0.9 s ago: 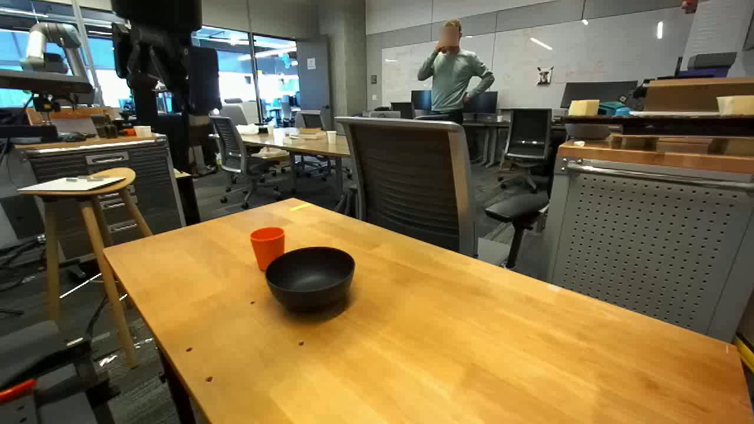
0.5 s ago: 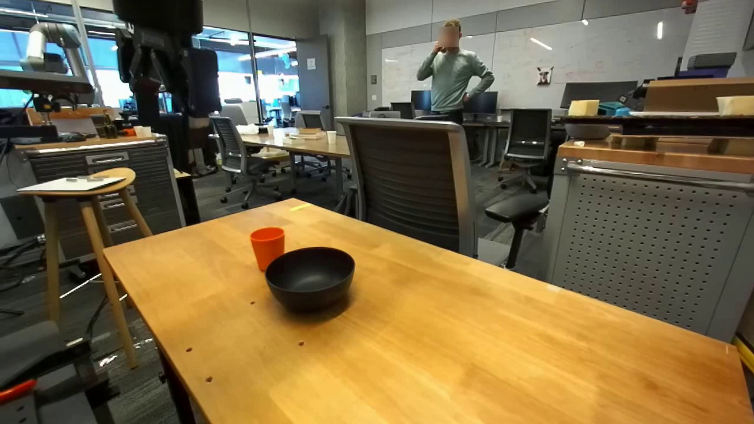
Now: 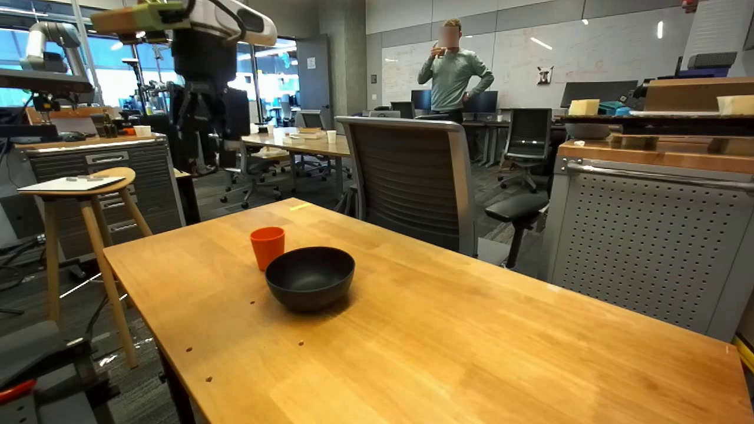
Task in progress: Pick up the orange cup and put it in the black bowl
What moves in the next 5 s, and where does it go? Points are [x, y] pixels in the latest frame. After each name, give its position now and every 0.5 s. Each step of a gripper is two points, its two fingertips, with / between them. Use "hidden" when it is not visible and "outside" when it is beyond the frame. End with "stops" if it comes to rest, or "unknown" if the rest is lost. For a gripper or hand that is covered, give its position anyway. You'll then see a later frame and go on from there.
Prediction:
orange cup: [269, 250] [269, 250] [269, 250] [269, 250] [269, 250] [269, 250] [267, 250] [273, 244] [289, 232] [303, 223] [302, 247]
gripper: [226, 167]/[191, 159] [266, 197]/[234, 196] [297, 215]/[267, 215] [292, 227]/[263, 225] [288, 236]/[260, 232] [288, 241]/[268, 238] [279, 245]/[275, 244] [279, 243]/[278, 242] [300, 201]/[298, 200] [308, 217]/[306, 217] [304, 258]/[303, 257]

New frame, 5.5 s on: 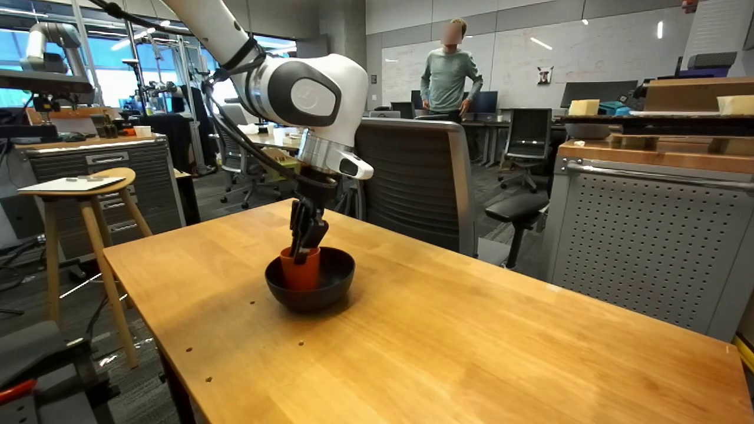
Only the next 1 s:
gripper: [299, 265]/[295, 259] [307, 246]/[294, 229] [298, 175]/[272, 172]

